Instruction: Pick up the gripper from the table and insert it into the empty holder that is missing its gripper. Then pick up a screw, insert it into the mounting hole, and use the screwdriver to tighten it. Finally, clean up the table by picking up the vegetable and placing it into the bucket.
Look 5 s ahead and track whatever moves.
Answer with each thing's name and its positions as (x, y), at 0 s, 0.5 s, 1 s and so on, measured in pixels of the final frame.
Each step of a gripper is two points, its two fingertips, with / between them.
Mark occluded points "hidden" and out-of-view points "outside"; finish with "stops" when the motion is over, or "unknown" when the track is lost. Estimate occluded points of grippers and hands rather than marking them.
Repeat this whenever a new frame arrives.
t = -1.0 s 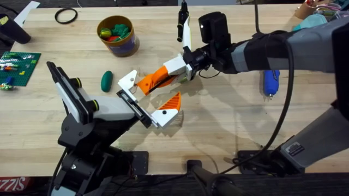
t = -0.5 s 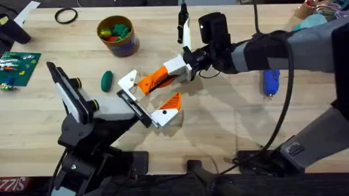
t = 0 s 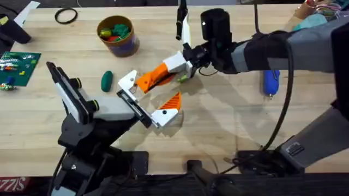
orange gripper finger: (149, 79) (148, 78) (148, 78) (146, 80) (147, 81) (151, 84) (157, 89) stops
left gripper: (136, 70)/(180, 91) (135, 70)/(179, 91) (140, 70)/(180, 92) (159, 69)/(181, 94) (162, 71)/(182, 96) (166, 76)/(185, 103) (173, 84)/(190, 114) stops
right gripper: (147, 83)/(150, 88) (145, 82)/(148, 86) (143, 83)/(146, 88) (139, 86)/(142, 91) (137, 88)/(141, 92) (137, 86)/(143, 95) (139, 83)/(149, 99) (149, 82)/(156, 98) (156, 83)/(162, 96) (156, 87)/(161, 97) (156, 92)/(159, 97)

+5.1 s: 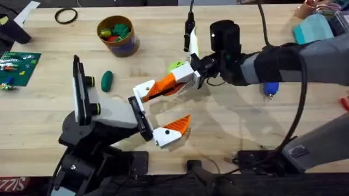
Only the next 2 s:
right gripper: (155, 93)/(159, 97) (154, 91)/(158, 96) (152, 91)/(158, 96) (152, 88)/(159, 98) (155, 82)/(162, 97)

